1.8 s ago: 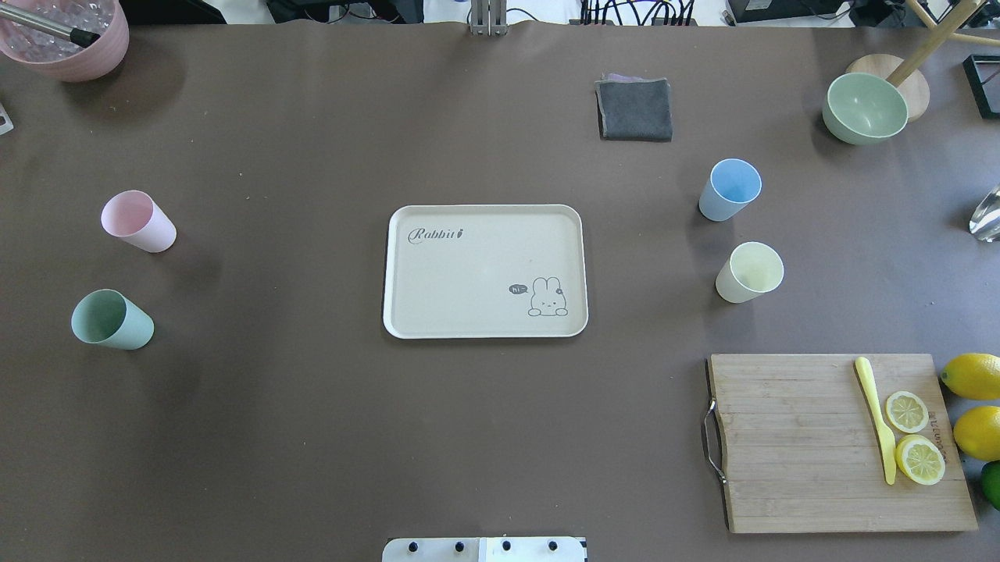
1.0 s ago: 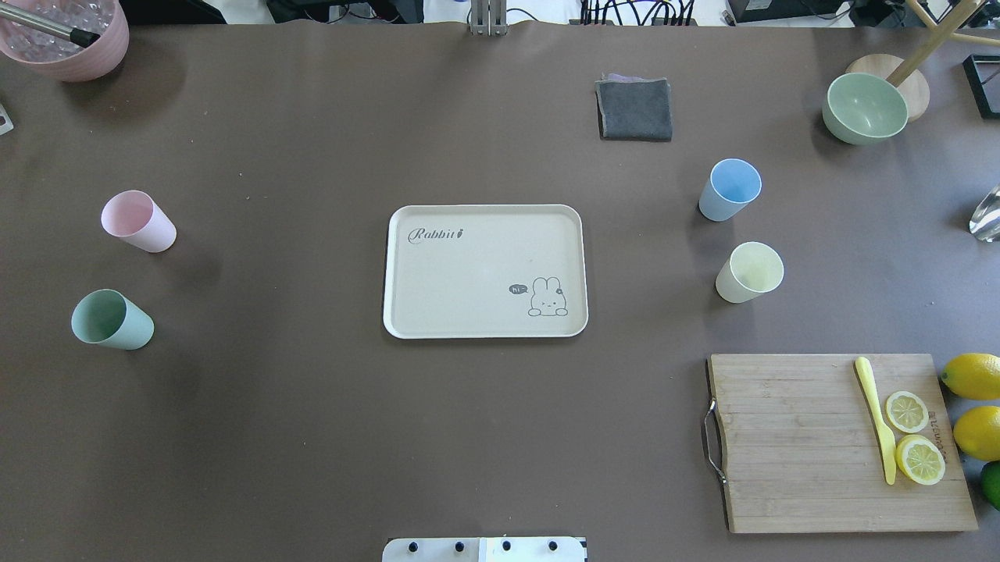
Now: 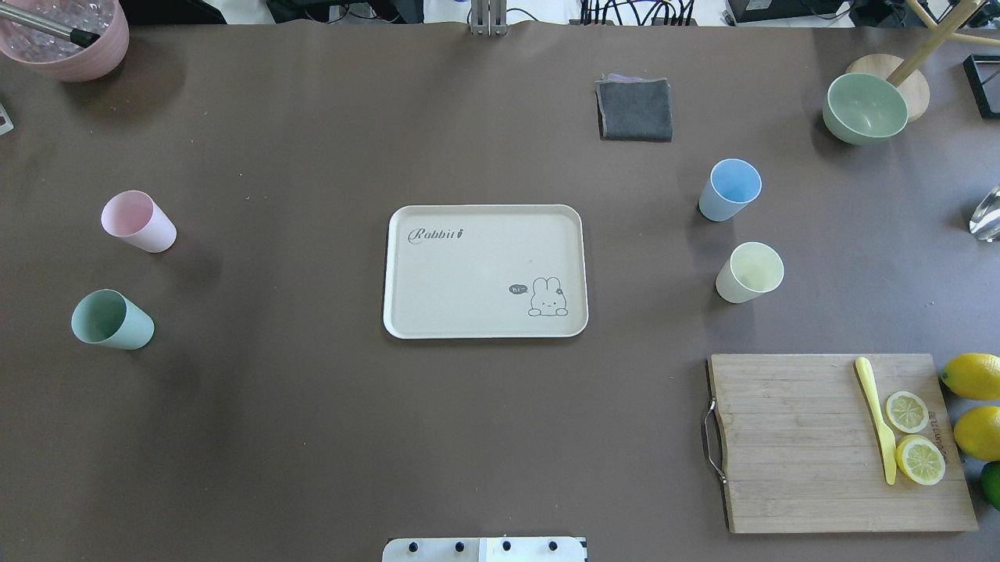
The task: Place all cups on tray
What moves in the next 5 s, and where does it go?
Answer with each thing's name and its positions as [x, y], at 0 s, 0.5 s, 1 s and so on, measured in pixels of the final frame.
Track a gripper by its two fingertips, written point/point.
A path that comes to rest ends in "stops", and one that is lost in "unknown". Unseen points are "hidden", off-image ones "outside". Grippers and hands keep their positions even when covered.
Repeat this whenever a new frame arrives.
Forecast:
green cup: [112, 320] [112, 320] [112, 320] [112, 320] [112, 320] [112, 320] [112, 320] [111, 321] [111, 324] [134, 299] [235, 256]
pale yellow cup: [750, 272] [750, 272] [750, 272] [750, 272] [750, 272] [750, 272] [750, 272] [751, 273] [759, 268] [760, 237] [678, 236]
robot's left gripper: outside outside/[21, 282] [26, 302]/[75, 310] [36, 304]/[82, 313] [37, 304]/[84, 313] [38, 304]/[84, 314] [41, 308]/[86, 318] [61, 322]/[92, 328] [85, 322]/[86, 322] [105, 298]/[106, 298] [207, 248]/[209, 248]
robot's right gripper: outside [875, 234]/[939, 241] [841, 241]/[906, 247] [807, 244]/[870, 248] [763, 256]/[820, 257] [760, 267]/[810, 265] [759, 275]/[806, 273] [763, 279]/[802, 277] [778, 275]/[782, 274] [782, 241]/[785, 241] [700, 239]/[703, 240]

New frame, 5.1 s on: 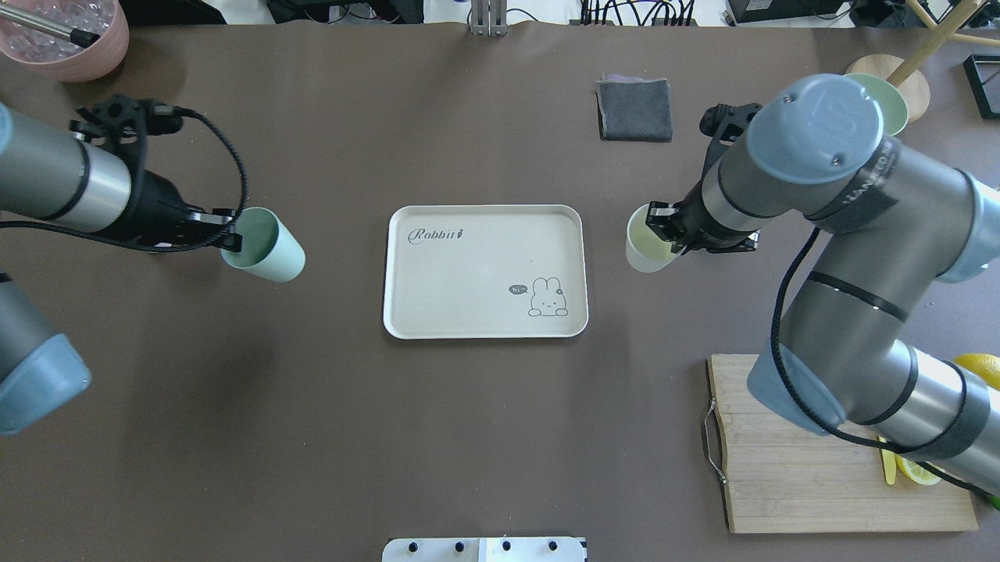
green cup: [262, 245] [372, 281] [420, 294] stops
pale yellow cup: [655, 237] [597, 269] [562, 273] stops
robot's left gripper: [236, 245]/[237, 245] [365, 287]/[367, 287] [397, 294]/[399, 294] [396, 289]/[398, 289] [397, 287]/[399, 287] [396, 288]/[398, 287] [395, 289]/[399, 289] [381, 282]/[417, 281] [311, 236]/[377, 234] [178, 169]/[246, 180] [65, 134]/[128, 154]
robot's right gripper: [678, 246]/[681, 246] [616, 285]/[618, 286] [583, 279]/[585, 279] [581, 276]/[584, 277] [573, 277]/[576, 277] [571, 280]/[578, 282] [560, 283]/[584, 290] [547, 259]/[602, 276] [593, 204]/[657, 222] [734, 160]/[801, 165] [807, 152]/[873, 151]

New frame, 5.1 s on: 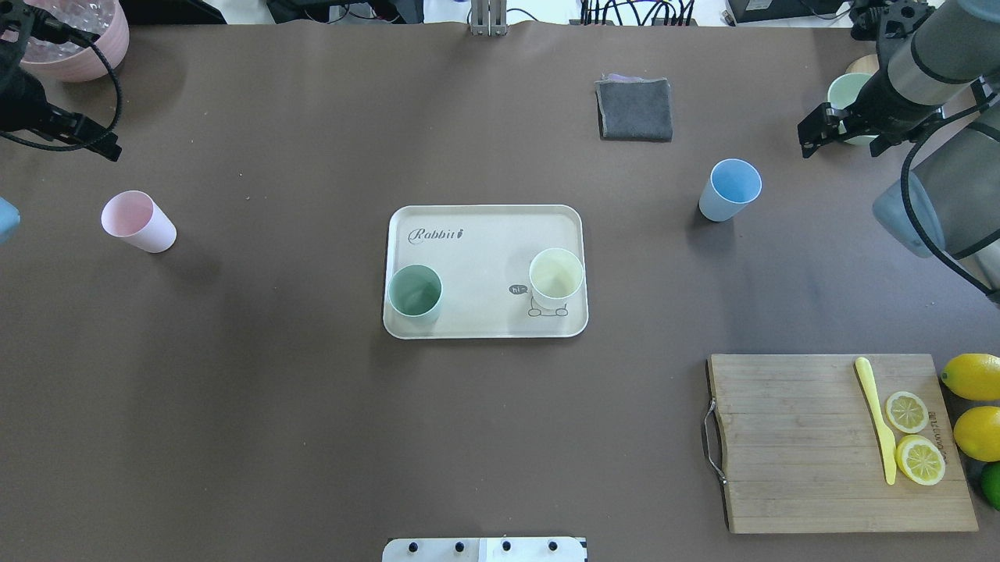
pink cup: [139, 222] [139, 222] [139, 222] [139, 222] [139, 222] [139, 222] [139, 222] [140, 221] [151, 214] [161, 208] [206, 205]
blue cup: [730, 189] [730, 189] [730, 189] [730, 189] [730, 189] [730, 189] [730, 189] [729, 188] [722, 180] [716, 172] [689, 172]
robot's left gripper: [57, 135]/[116, 154] [54, 152]/[106, 170] [69, 179]/[119, 190] [74, 206]/[121, 217] [76, 206]/[121, 217] [74, 203]/[121, 215] [74, 203]/[120, 215] [83, 206]/[118, 215] [104, 210]/[106, 210] [115, 208]/[116, 208] [167, 192]/[169, 192]
robot's right gripper: [806, 152]/[870, 151] [801, 155]/[859, 154] [800, 159]/[857, 158] [795, 173]/[848, 172] [778, 180]/[825, 180] [753, 182]/[799, 183] [748, 190]/[788, 191] [746, 197]/[770, 198] [752, 198]/[756, 198] [750, 180]/[752, 181] [716, 172]/[718, 173]

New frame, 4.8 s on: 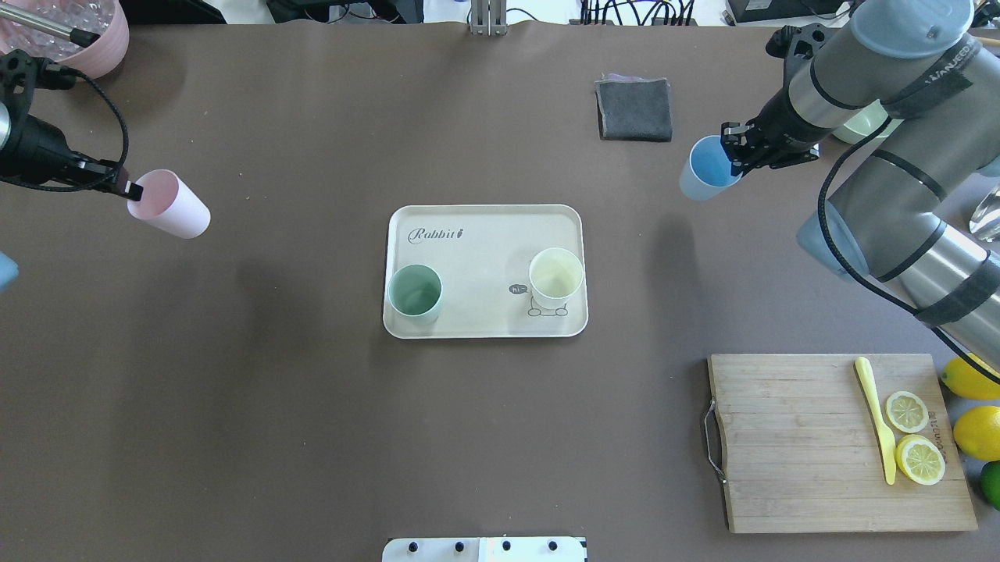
pink cup: [169, 203] [289, 210] [378, 228] [414, 245] [424, 251] [420, 245] [415, 238] [415, 237] [410, 240] stops
blue cup: [711, 167] [640, 182] [585, 212] [567, 226] [566, 218] [559, 209] [553, 214] [553, 221] stops
robot's left gripper: [140, 195]/[142, 195] [254, 198]/[255, 198] [356, 225]/[357, 225] [393, 244]/[395, 244] [400, 250]/[402, 250] [394, 243]/[396, 243] [387, 231]/[389, 231] [390, 229]/[392, 229] [388, 231]/[399, 230] [359, 216]/[418, 211] [266, 174]/[332, 177]
robot's right gripper: [733, 171]/[735, 172] [664, 184]/[666, 185] [608, 218]/[610, 218] [586, 235]/[588, 236] [590, 221]/[593, 221] [582, 214]/[584, 214] [575, 215]/[577, 216] [572, 225]/[574, 226] [560, 218]/[593, 228] [563, 183]/[620, 199] [676, 142]/[736, 153]

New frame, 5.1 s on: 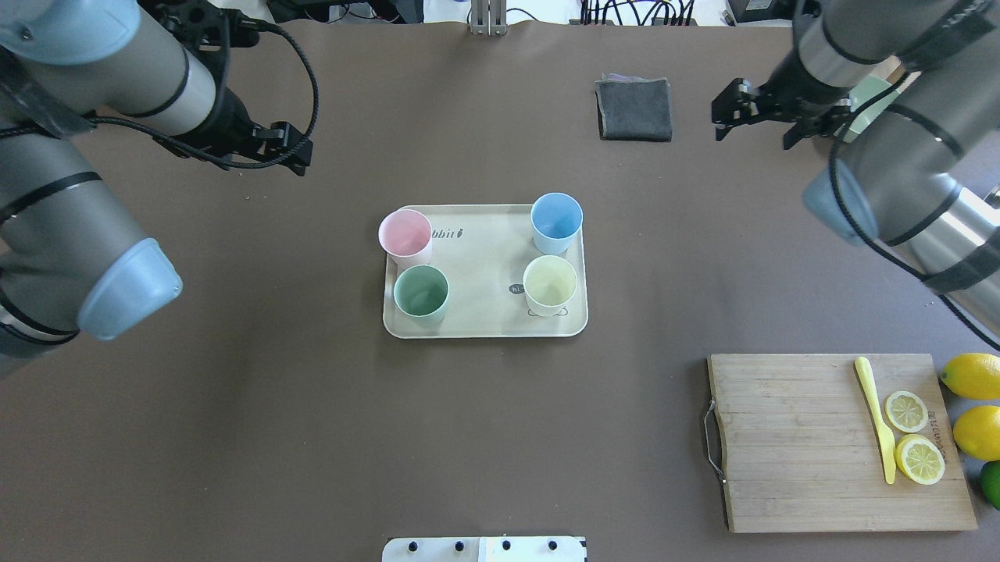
robot's left gripper: [230, 162]/[298, 169] [40, 126]/[109, 145] outside outside outside outside outside stops
robot's right gripper: [723, 137]/[785, 144] [926, 152]/[994, 141] outside outside outside outside outside outside outside stops

